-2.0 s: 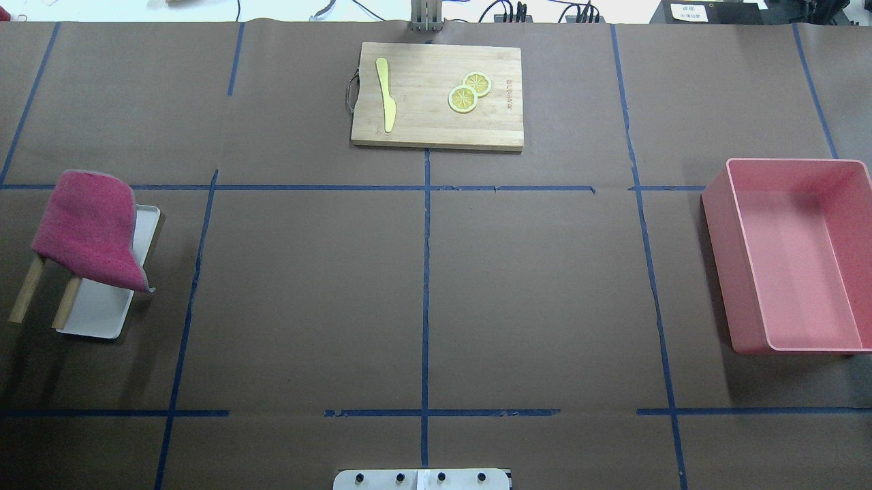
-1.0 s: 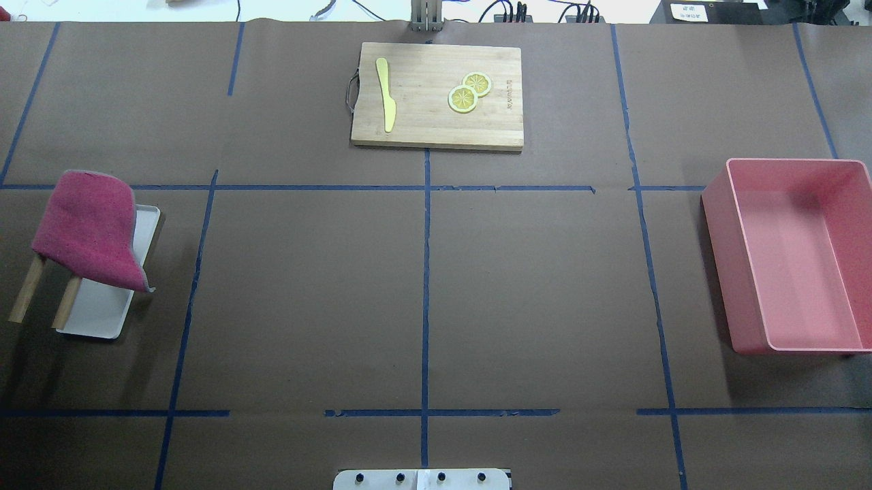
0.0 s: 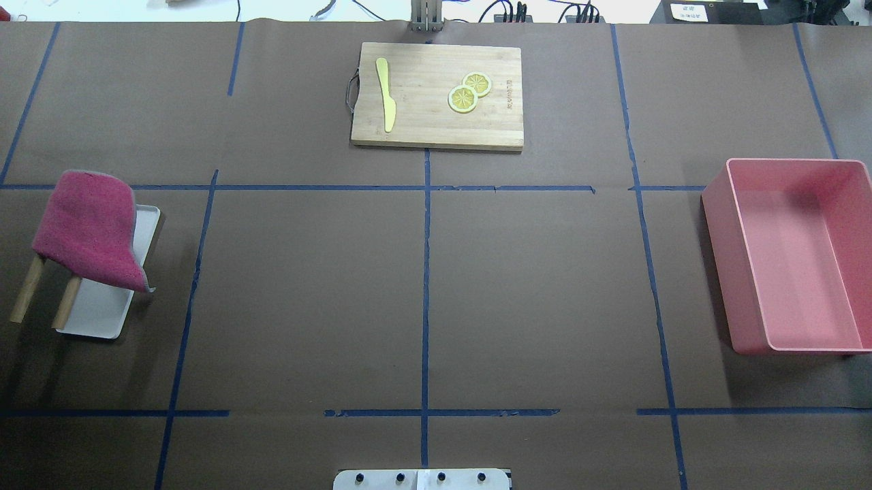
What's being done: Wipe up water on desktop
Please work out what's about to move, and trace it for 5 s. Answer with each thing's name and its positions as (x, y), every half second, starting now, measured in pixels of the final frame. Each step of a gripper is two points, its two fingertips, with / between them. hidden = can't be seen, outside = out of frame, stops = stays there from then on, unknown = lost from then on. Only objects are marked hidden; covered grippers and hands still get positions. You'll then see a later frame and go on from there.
robot's left gripper: outside outside outside outside/(38, 206) (21, 219)/(60, 207) (32, 220)/(64, 211) (38, 222)/(61, 215) stops

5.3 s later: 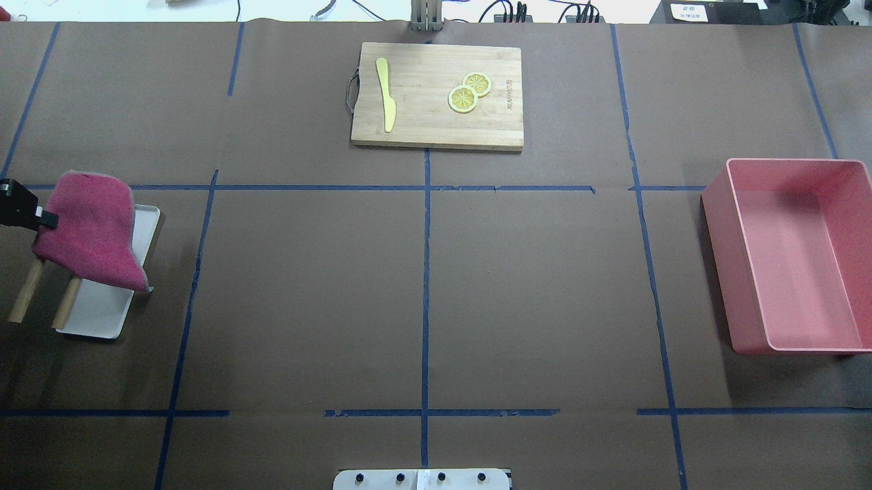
robot's left gripper: (44, 226)/(56, 222) (42, 224)/(51, 221) (36, 219)/(44, 216) (35, 218)/(45, 214) (35, 218)/(46, 214) (36, 218)/(48, 214) (37, 217)/(48, 213) (38, 218)/(49, 214) (42, 217)/(48, 215) (46, 218)/(47, 217) (38, 219)/(38, 219)

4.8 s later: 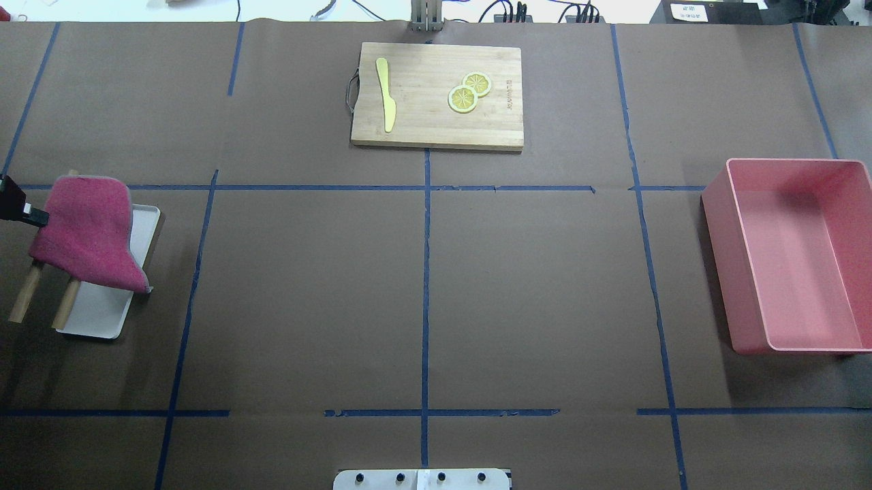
pink cloth: (89, 233) (70, 209) (97, 183) (155, 154) (213, 125) (289, 132) (353, 165) (389, 188) (400, 194) (410, 200) (404, 203)
robot's left gripper: (44, 220)/(45, 220) (28, 202)/(28, 202) (29, 143)/(30, 142) (105, 95)/(106, 94) (188, 92)/(188, 91) (263, 103)/(263, 102) (338, 140)/(339, 139) (390, 163)/(390, 162) (406, 171)/(406, 171) stops
robot's right gripper: outside outside outside (834, 138)/outside (642, 132)/(690, 129) (461, 201)/(514, 189) (407, 240)/(461, 220) (393, 253)/(447, 228) (393, 255)/(445, 230) (394, 255)/(445, 231) (400, 250)/(431, 235)

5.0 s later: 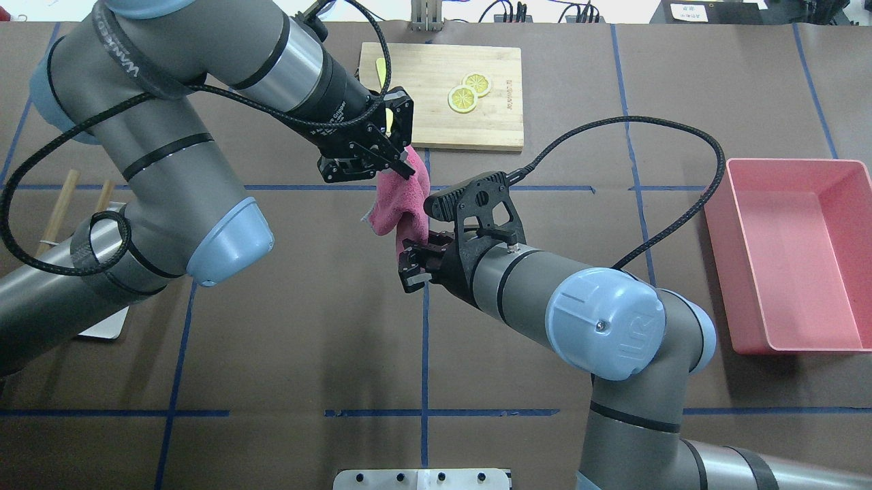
pink cloth: (403, 203) (403, 203) (416, 242) (423, 249) (436, 258) (473, 297) (501, 359) (506, 360) (520, 319) (548, 273) (592, 228)
robot's left gripper: (407, 172)/(407, 171) (406, 172)/(407, 172) (402, 176)/(410, 169) (374, 190)/(426, 144) (341, 168)/(392, 123) (245, 155)/(302, 118) (147, 153)/(212, 127) (28, 160)/(95, 151) outside/(36, 156) outside/(27, 153) outside/(5, 148)
robot's right gripper: (403, 248)/(428, 236) (414, 242)/(415, 241) (413, 242)/(415, 241) (413, 240)/(414, 240) (424, 240)/(425, 239) (465, 279)/(467, 279) (495, 338)/(497, 337) (500, 341)/(502, 341) (513, 296)/(515, 296) (552, 251)/(553, 251) (608, 201)/(609, 201)

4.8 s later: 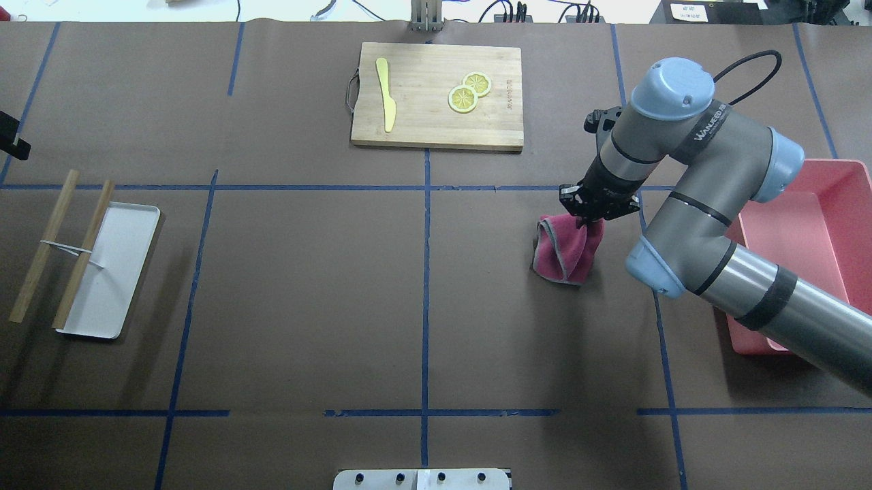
pink cloth: (567, 248) (608, 217) (593, 237) (588, 250) (584, 263) (579, 276) (604, 248) (582, 269) (555, 301) (551, 295) (596, 233)
robot's left gripper: outside/(22, 153) outside outside outside outside outside stops
robot's right gripper: (580, 226)/(581, 226) (620, 192)/(622, 193) (593, 228)/(594, 229) (545, 299)/(546, 299) (531, 331)/(532, 331) (578, 270)/(579, 270) (609, 232)/(610, 232) (582, 254)/(584, 255) (543, 302)/(544, 302) (541, 281)/(542, 281) (590, 216)/(591, 216)

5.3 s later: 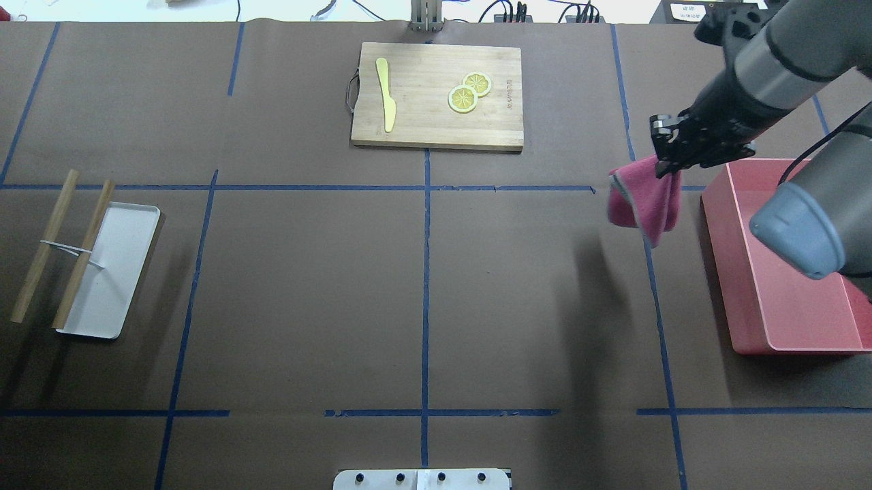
pink cloth: (646, 199) (784, 168) (835, 203) (778, 241) stops
robot's right gripper: (661, 174)/(662, 174) (808, 148)/(809, 147) (869, 188)/(871, 188) (861, 194)/outside outside outside outside stops

